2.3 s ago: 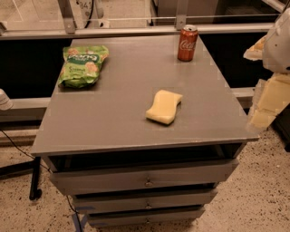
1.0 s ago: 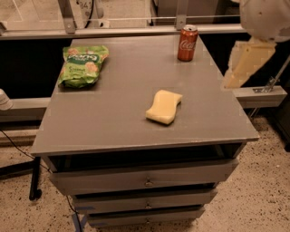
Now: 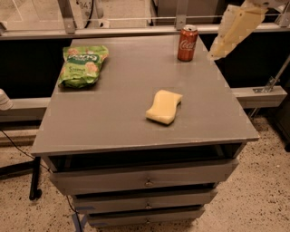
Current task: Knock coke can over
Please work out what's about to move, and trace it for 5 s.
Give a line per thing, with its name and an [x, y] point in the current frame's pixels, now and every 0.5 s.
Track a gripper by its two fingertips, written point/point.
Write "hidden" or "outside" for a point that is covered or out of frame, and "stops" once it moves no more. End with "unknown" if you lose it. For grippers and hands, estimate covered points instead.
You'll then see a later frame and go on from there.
red coke can: [188, 43] [188, 43] [188, 43] [188, 43] [188, 43] [188, 43] [188, 43] [188, 43] [184, 42] [181, 41] [181, 39]
robot gripper: [211, 58]/[235, 0] [206, 65]/[236, 0] [194, 72]/[232, 1] [184, 67]/[229, 16] [176, 63]/[225, 29] [176, 61]/[222, 33] [175, 62]/[216, 37] [170, 59]/[207, 33] [165, 49]/[193, 25] [168, 42]/[180, 26] [169, 39]/[178, 24]

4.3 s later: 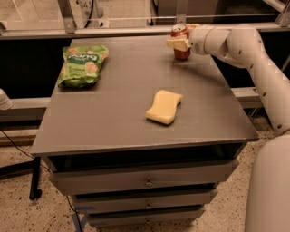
red coke can: [181, 42] [181, 40] [179, 37] [178, 39] [181, 52] [188, 60] [194, 68] [198, 70] [200, 73] [201, 76] [202, 80]
robot gripper: [167, 43]/[180, 26] [169, 40]/[179, 25] [166, 40]/[173, 22] [166, 45]/[169, 24] [173, 62]/[169, 39] [181, 72]/[173, 51] [189, 82]/[177, 62] [194, 85]/[180, 66] [199, 89]/[182, 72] [201, 93]/[183, 77] [208, 97]/[179, 76]

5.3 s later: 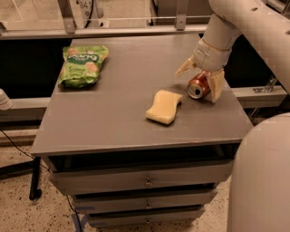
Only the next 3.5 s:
red coke can: [204, 82] [207, 84] [209, 85] [208, 84] stops
robot gripper: [214, 101]/[176, 74] [224, 103]/[172, 70] [225, 103]/[173, 71] [225, 103]/[173, 70] [226, 102]/[174, 70] [233, 100]/[188, 61] [243, 97]/[214, 44] [249, 92]/[238, 34]

